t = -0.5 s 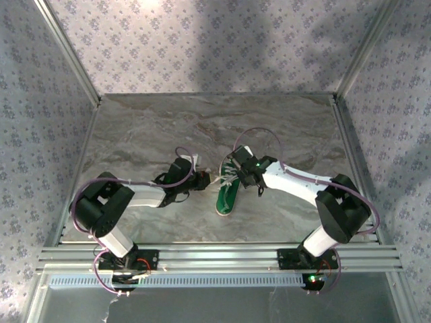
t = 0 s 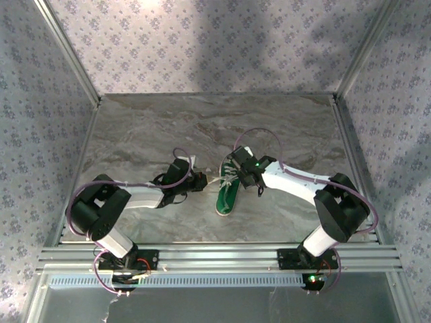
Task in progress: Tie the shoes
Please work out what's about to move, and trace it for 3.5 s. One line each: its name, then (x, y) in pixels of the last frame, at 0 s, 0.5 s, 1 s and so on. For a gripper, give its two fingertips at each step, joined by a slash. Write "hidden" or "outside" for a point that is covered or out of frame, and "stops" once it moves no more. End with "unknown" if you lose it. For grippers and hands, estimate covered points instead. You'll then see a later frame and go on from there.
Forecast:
robot's left gripper: (206, 179)/(206, 179) (205, 180)/(205, 180) (205, 180)/(205, 180) (184, 160)/(204, 161) (133, 165)/(159, 165) (125, 168)/(149, 168) (128, 158)/(151, 159) (127, 153)/(149, 153)
robot's right gripper: (254, 173)/(254, 173) (255, 174)/(255, 174) (255, 175)/(255, 175) (242, 168)/(262, 160) (299, 160)/(323, 171) (298, 162)/(322, 168) (292, 154)/(316, 157) (288, 159)/(312, 160)

